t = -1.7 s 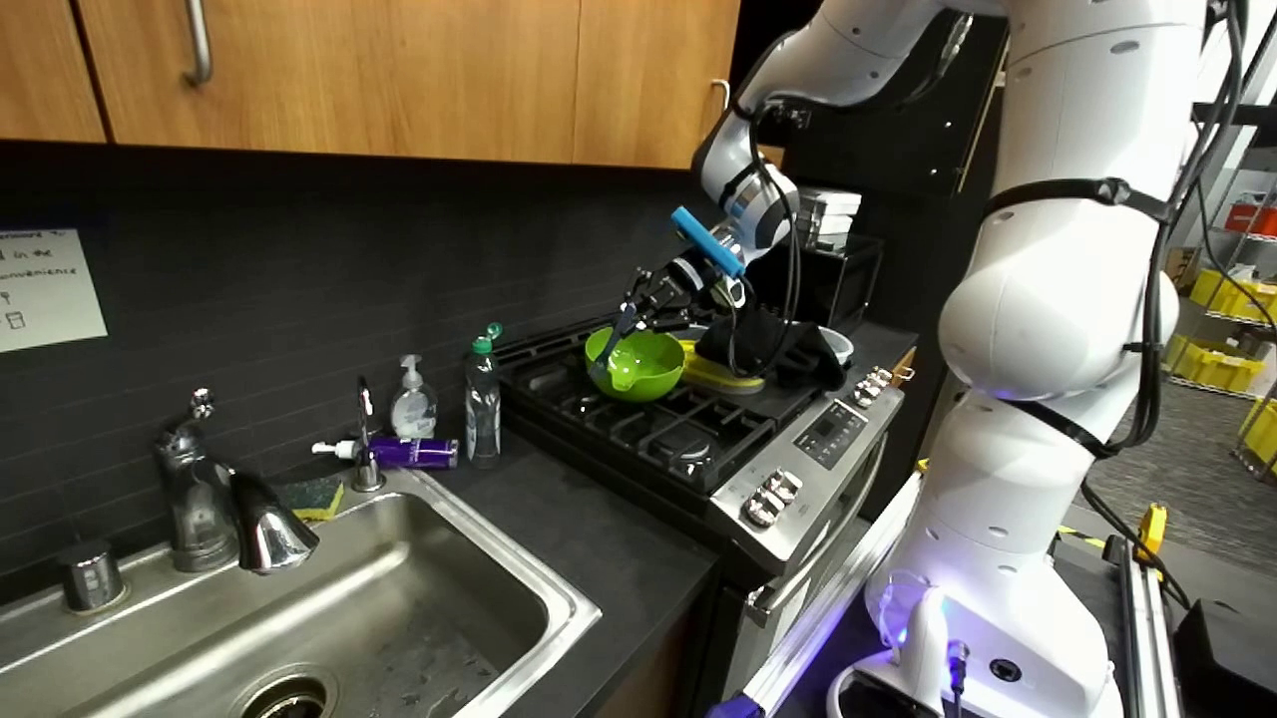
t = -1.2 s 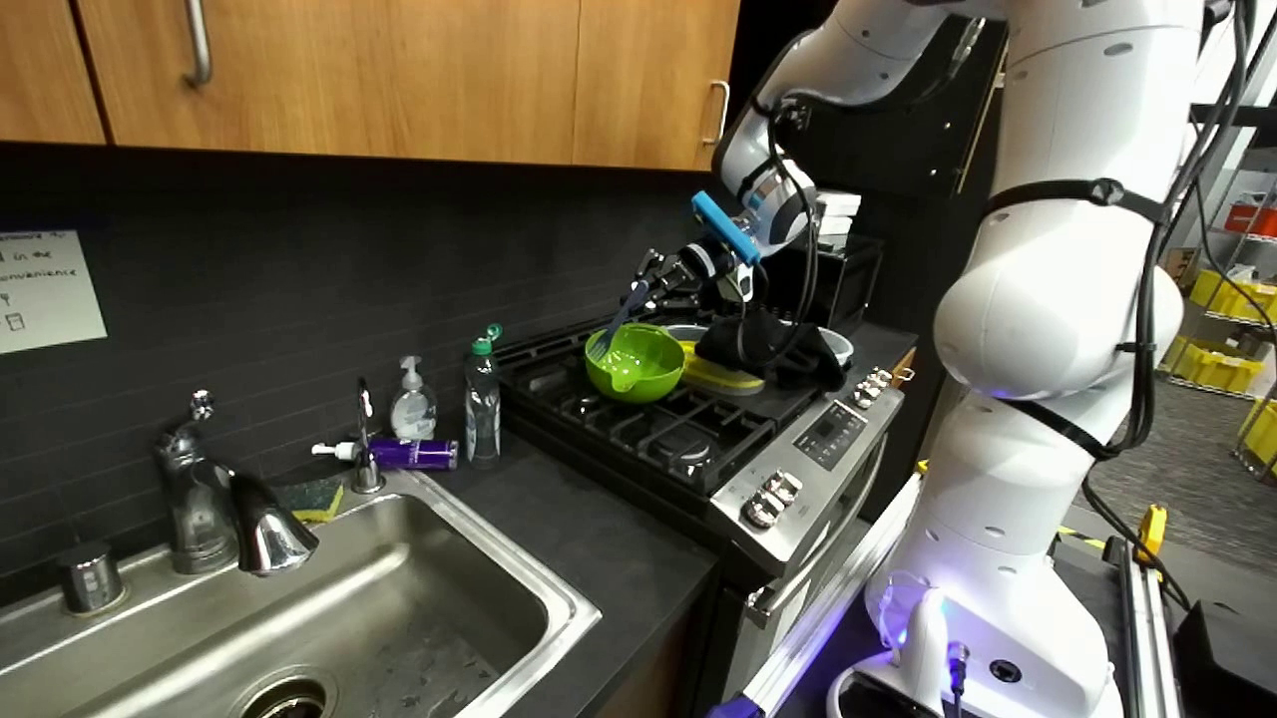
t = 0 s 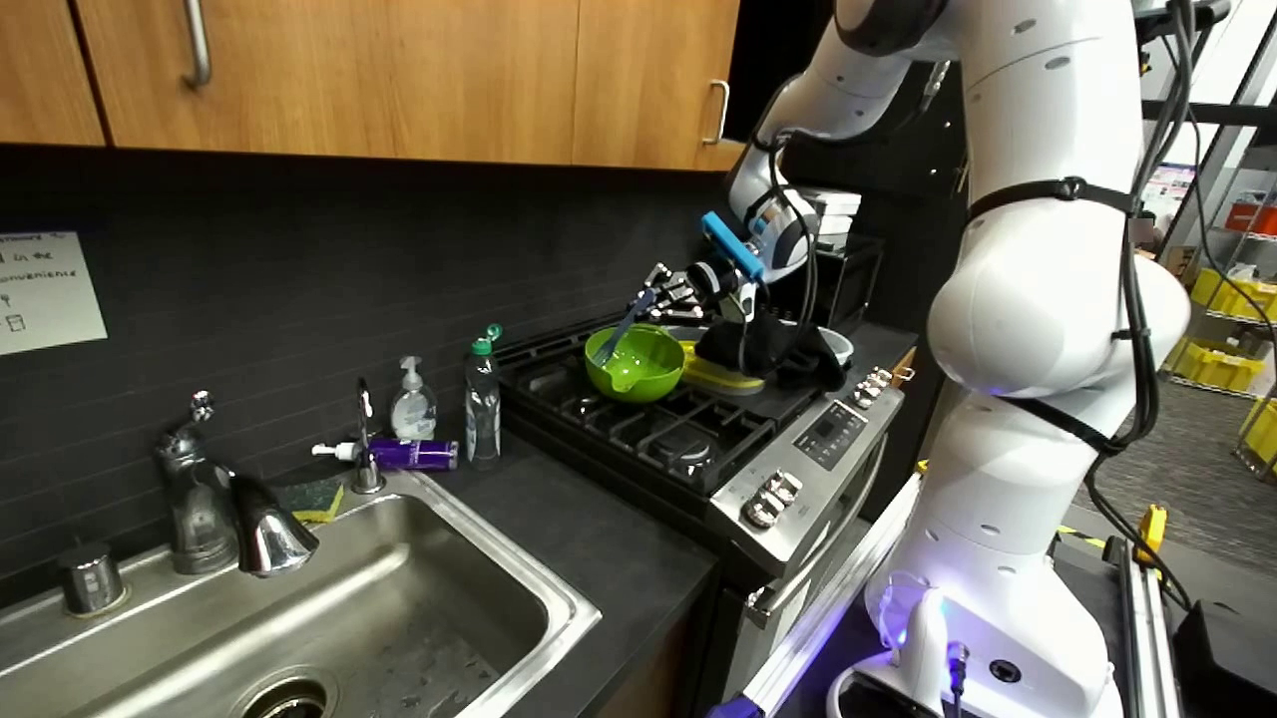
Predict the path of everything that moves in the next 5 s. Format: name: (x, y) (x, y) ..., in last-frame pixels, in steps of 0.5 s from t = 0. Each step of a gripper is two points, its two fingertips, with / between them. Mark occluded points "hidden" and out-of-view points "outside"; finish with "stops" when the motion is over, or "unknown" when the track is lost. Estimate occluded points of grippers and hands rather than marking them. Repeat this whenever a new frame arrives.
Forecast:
blue spoon: (623, 327) (626, 330) (625, 321) (645, 334) (657, 341) (657, 343) stops
gripper: (635, 319)/(629, 311) (642, 318)/(637, 310) (636, 311)/(632, 304) (653, 319)/(650, 313) (666, 328)/(663, 322) (666, 329)/(663, 324) (667, 331)/(664, 326) (650, 328)/(647, 323) (650, 335)/(647, 331) (654, 339)/(652, 335) (662, 345)/(659, 341)

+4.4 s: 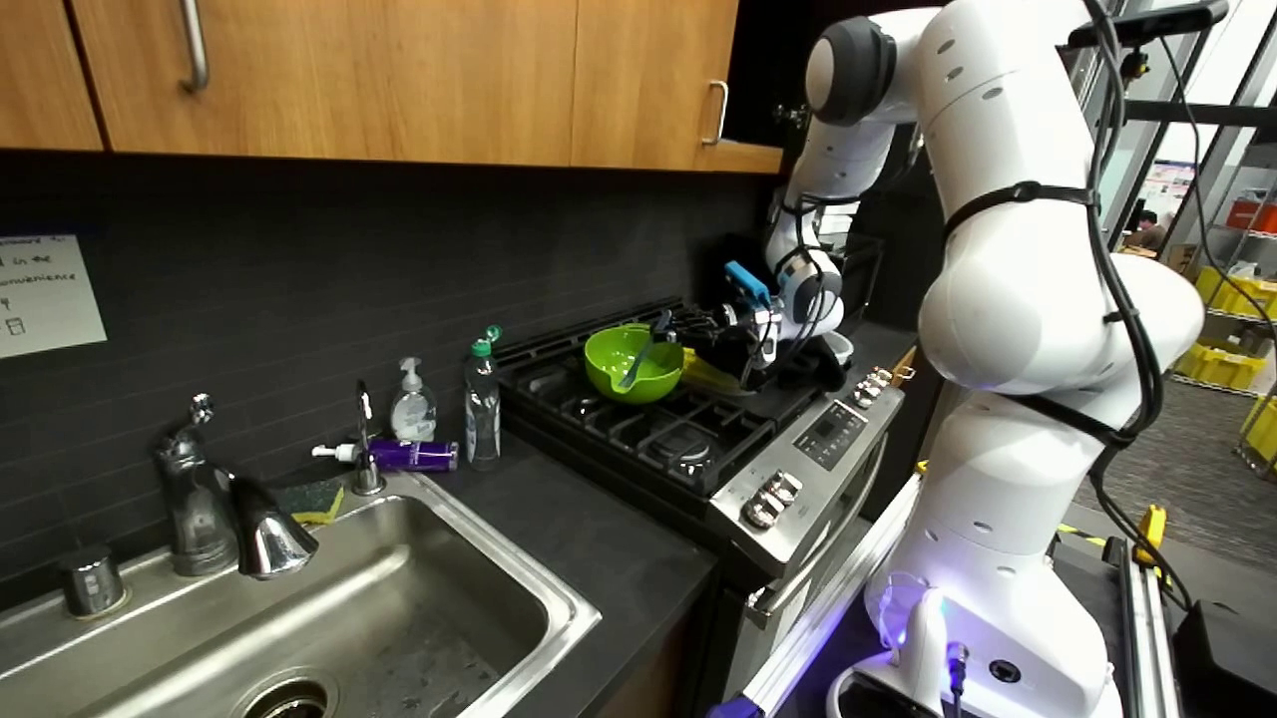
blue spoon: (645, 353) (653, 353) (661, 353) (664, 352) (658, 349) (657, 349) (660, 352) (653, 354) (638, 352) (624, 346) (620, 343)
gripper: (653, 338)/(651, 334) (660, 345)/(658, 341) (669, 345)/(667, 341) (670, 340)/(668, 336) (664, 332)/(662, 328) (665, 336)/(662, 332) (665, 342)/(663, 338) (661, 343)/(659, 339) (646, 340)/(644, 337) (630, 333)/(628, 329) (627, 331)/(625, 327)

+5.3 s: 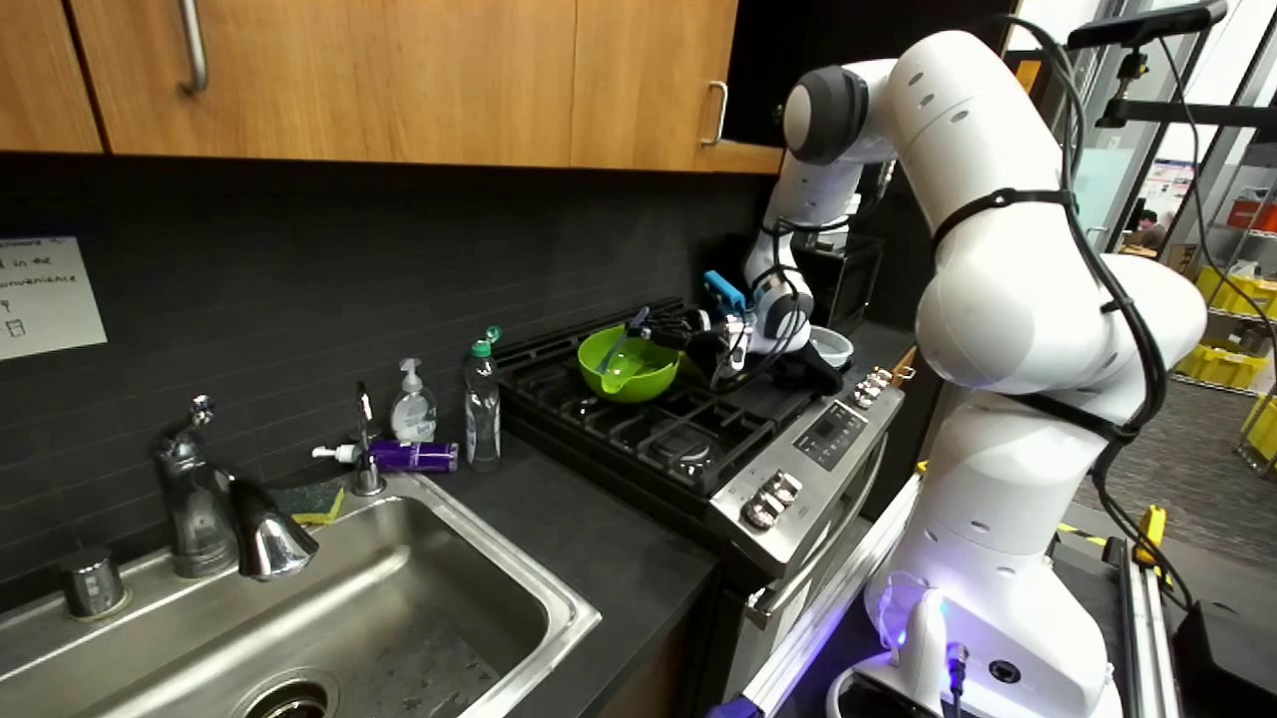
blue spoon: (619, 343) (626, 347) (633, 354) (645, 356) (653, 355) (651, 355) (651, 354) (655, 354) stops
gripper: (628, 331)/(626, 327) (636, 334)/(634, 330) (644, 338)/(642, 335) (659, 344)/(657, 341) (666, 344)/(665, 341) (667, 334)/(666, 330) (667, 327)/(665, 323) (669, 336)/(668, 333) stops

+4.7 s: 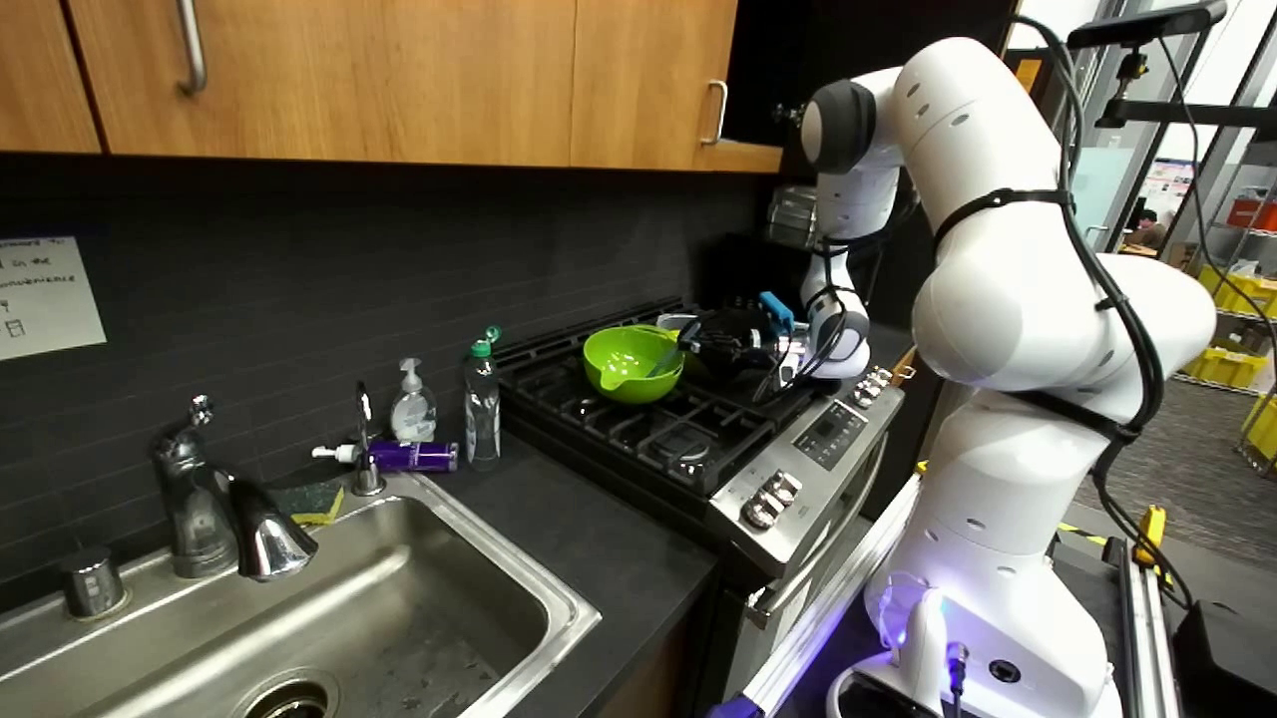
gripper: (679, 345)/(678, 342) (668, 342)/(667, 338) (668, 343)/(667, 339) (674, 347)/(673, 344) (673, 346)/(672, 343) (672, 345)/(670, 342) (674, 341)/(673, 338) (679, 336)/(678, 333) (676, 336)/(675, 332) (662, 334)/(661, 331) (656, 333)/(654, 329)

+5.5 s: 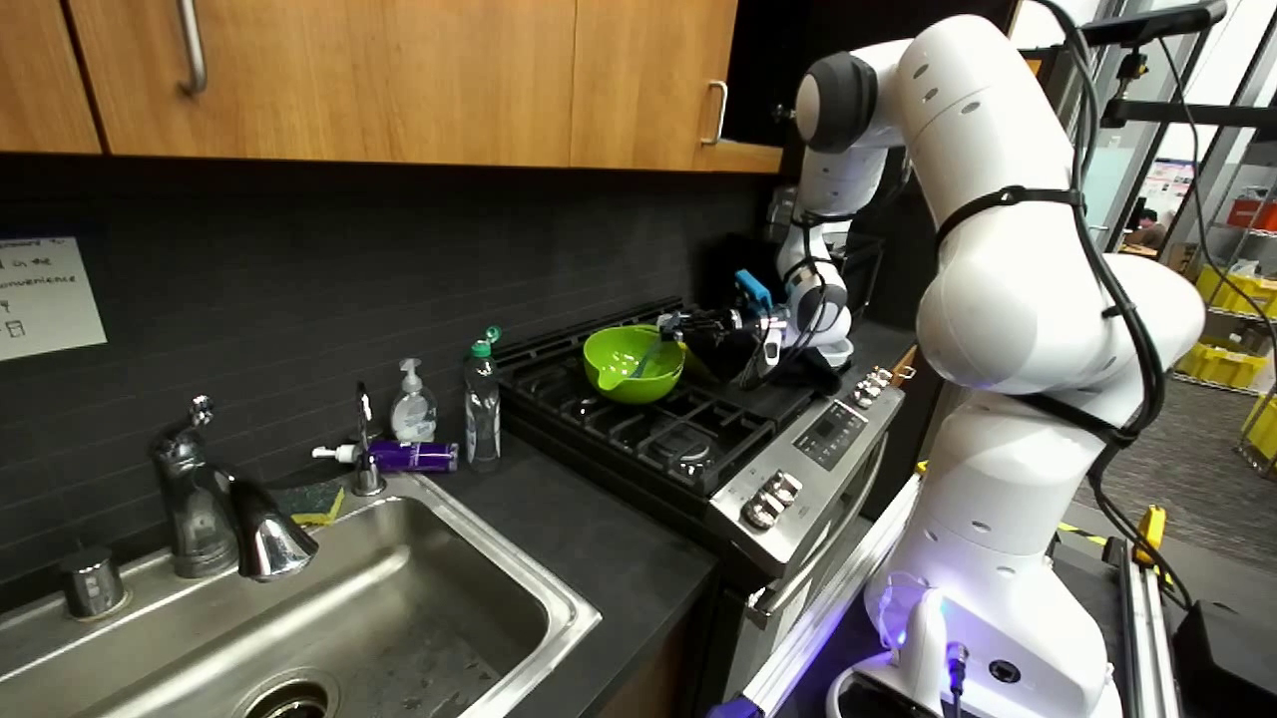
blue spoon: (651, 355) (654, 355) (645, 355) (641, 356) (637, 358) (643, 358) (658, 356) (660, 355) (649, 357) (635, 359) (621, 350)
gripper: (661, 336)/(660, 332) (664, 338)/(663, 334) (656, 339)/(654, 336) (644, 340)/(642, 337) (642, 340)/(640, 337) (654, 343)/(652, 340) (670, 341)/(668, 338) (671, 340)/(669, 337) (660, 341)/(659, 338) (648, 342)/(646, 339) (634, 335)/(632, 331)

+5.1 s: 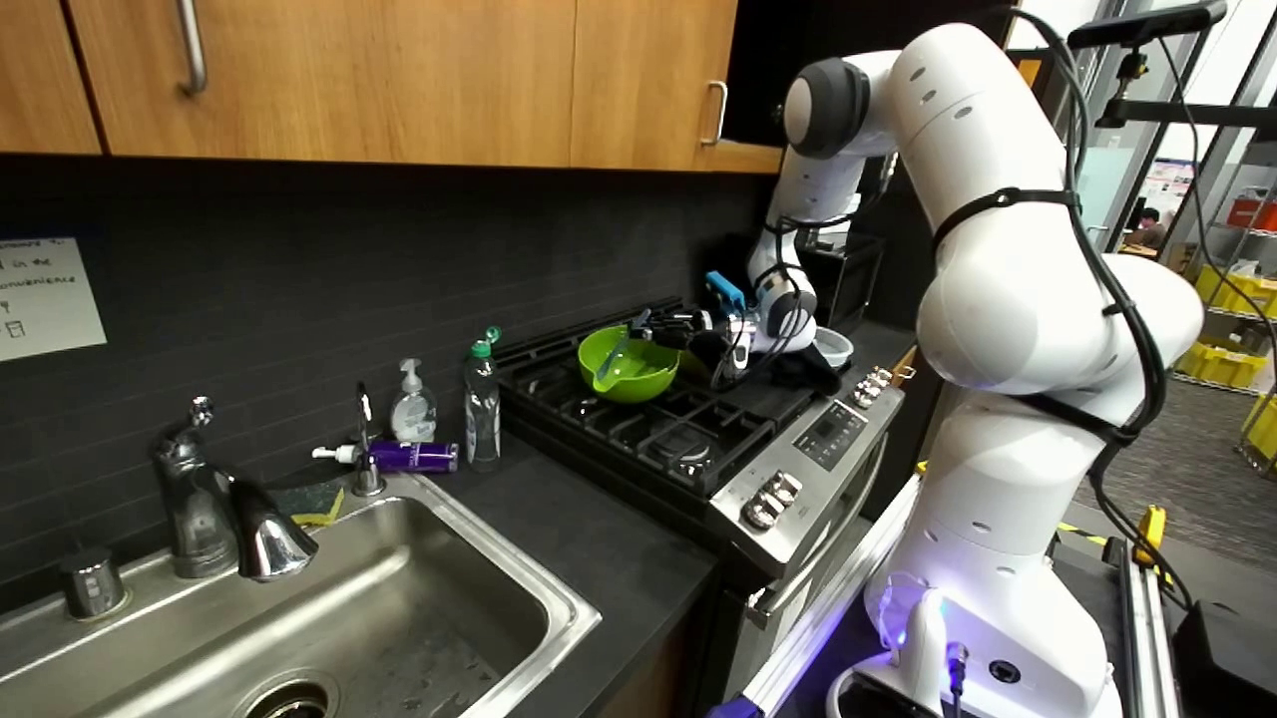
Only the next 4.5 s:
blue spoon: (619, 349) (615, 348) (612, 347) (623, 351) (654, 362) (664, 367) (655, 371) stops
gripper: (631, 333)/(629, 329) (613, 322)/(612, 318) (616, 324)/(614, 321) (633, 333)/(631, 329) (673, 361)/(666, 347) (715, 390)/(700, 368) (734, 368)/(719, 343) (767, 324)/(751, 296) (805, 331)/(782, 299) (841, 361)/(809, 331)

